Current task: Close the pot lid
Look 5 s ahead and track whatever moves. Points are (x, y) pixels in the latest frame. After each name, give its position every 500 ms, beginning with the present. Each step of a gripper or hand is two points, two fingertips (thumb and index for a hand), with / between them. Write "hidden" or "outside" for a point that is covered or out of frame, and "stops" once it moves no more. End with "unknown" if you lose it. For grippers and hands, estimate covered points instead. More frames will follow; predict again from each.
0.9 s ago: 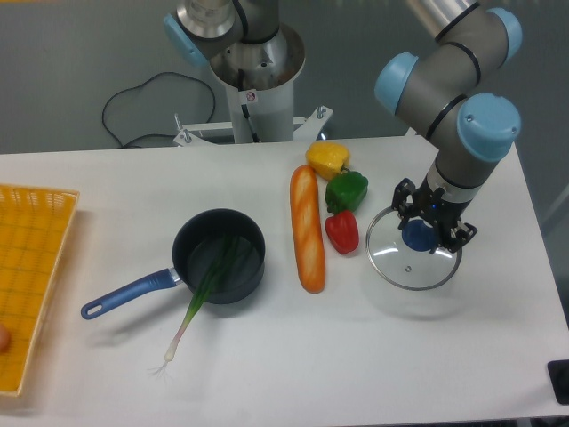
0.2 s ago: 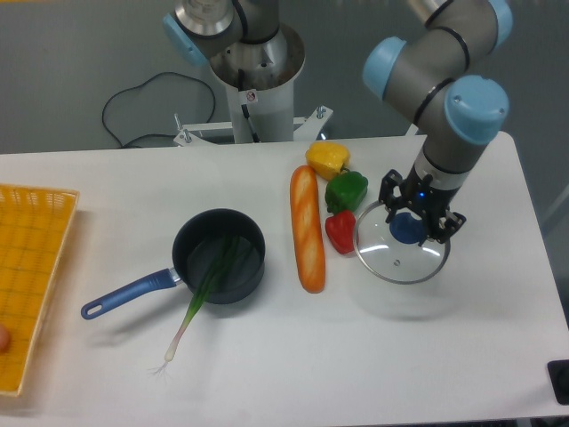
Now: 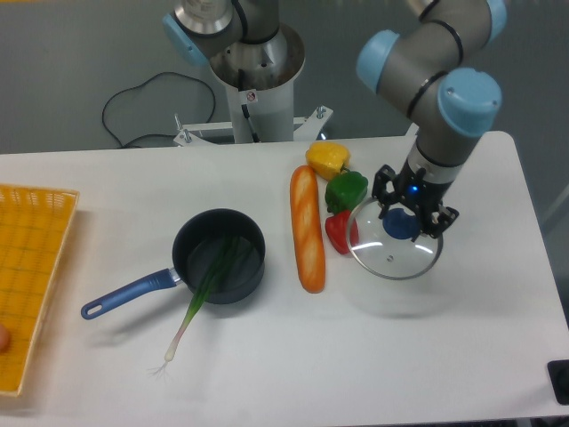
glass pot lid with blue knob: (395, 238) (357, 223) (315, 217) (287, 220) (258, 223) (236, 230) (224, 243) (218, 249) stops
gripper: (409, 234)/(390, 221) (373, 215)/(354, 203) (326, 208)/(306, 198) (292, 203)/(272, 195) (267, 206)/(247, 200) (243, 221)/(225, 216) (232, 233)/(214, 228) (227, 238)/(209, 233) (222, 240)/(204, 235) stops

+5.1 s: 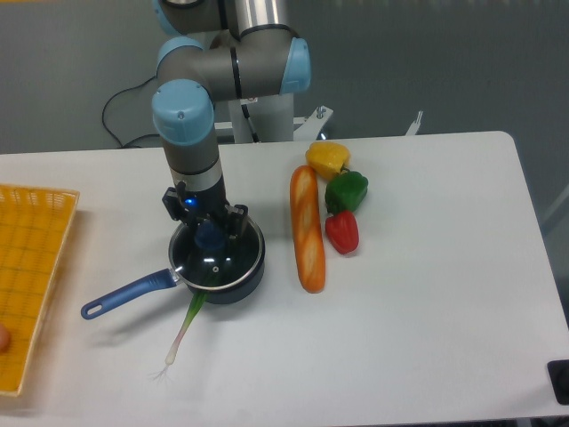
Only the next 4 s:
human hand: outside outside outside outside outside outside outside (110, 378)/(93, 352) (132, 318)/(118, 281)
gripper: (222, 241)/(204, 236) (223, 241)/(204, 236) (226, 241)/(201, 235) (231, 242)/(195, 232) (235, 241)/(191, 229) (236, 242)/(190, 230) (264, 235)/(216, 224) (357, 249)/(308, 234) (416, 259)/(371, 235)

